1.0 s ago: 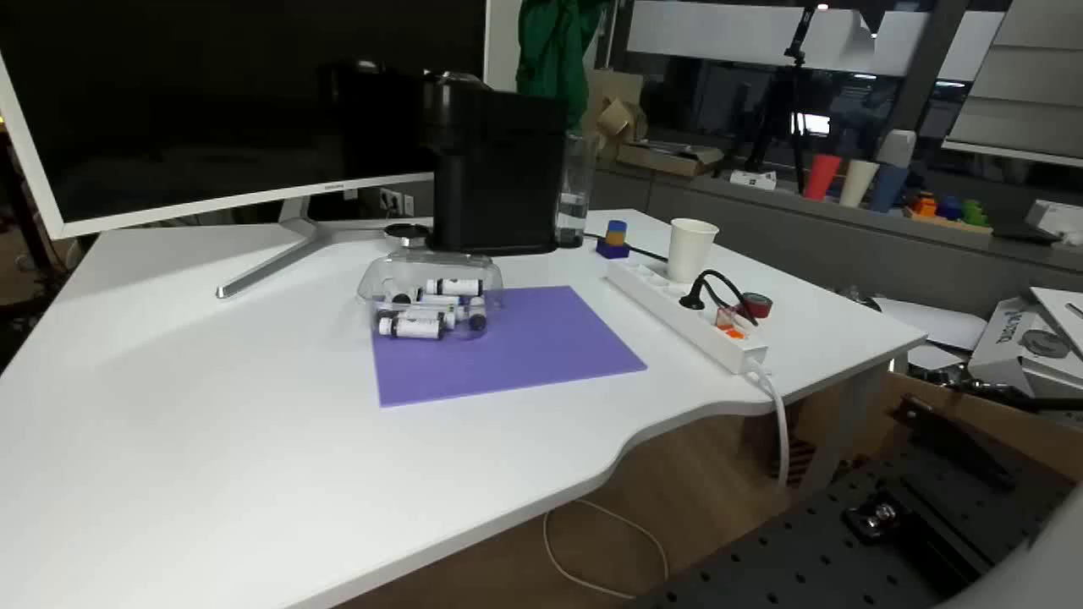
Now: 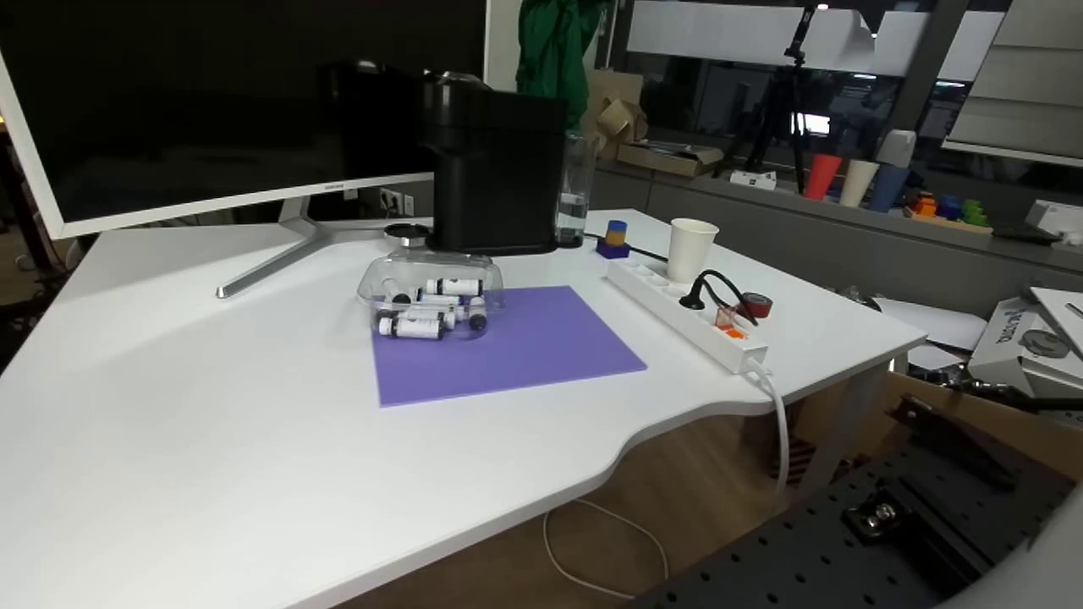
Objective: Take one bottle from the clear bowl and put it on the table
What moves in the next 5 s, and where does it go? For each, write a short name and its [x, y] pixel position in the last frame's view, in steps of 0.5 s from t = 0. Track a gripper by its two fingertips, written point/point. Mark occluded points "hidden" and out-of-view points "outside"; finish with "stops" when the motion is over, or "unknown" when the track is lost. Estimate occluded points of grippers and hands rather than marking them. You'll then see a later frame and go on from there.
small white-labelled bottle: [396, 294] [396, 294] [396, 294] [396, 294] [396, 294] [396, 294] [396, 294] [396, 294] [396, 294] [407, 291] [425, 269]
black two-finger gripper: outside outside [459, 179]/[543, 169] [442, 205]/[522, 196] [423, 235]/[498, 226] [404, 265]/[474, 257] [377, 276]/[452, 267] [381, 287]/[455, 282] [389, 301]/[460, 296] [397, 303]/[443, 301] [413, 282]/[438, 281]

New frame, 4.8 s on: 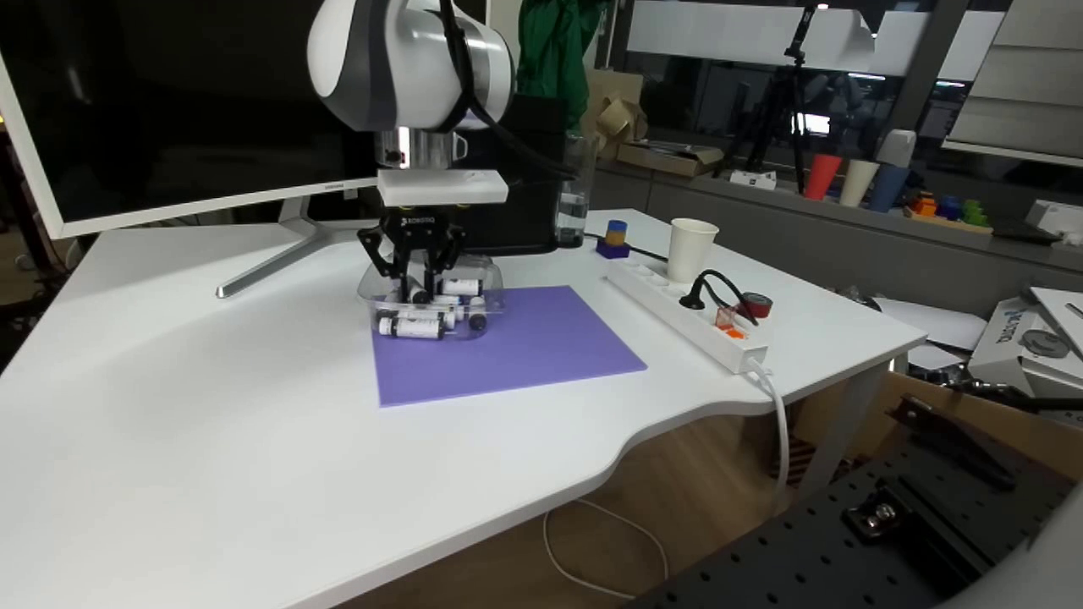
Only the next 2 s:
small white-labelled bottle: [416, 286] [438, 245] [523, 255] [577, 285] [594, 326]
black two-finger gripper: [404, 298]/[430, 296] [425, 260]/[450, 258] [509, 270]/[535, 267] [564, 301]/[589, 297] [573, 321]/[619, 316]

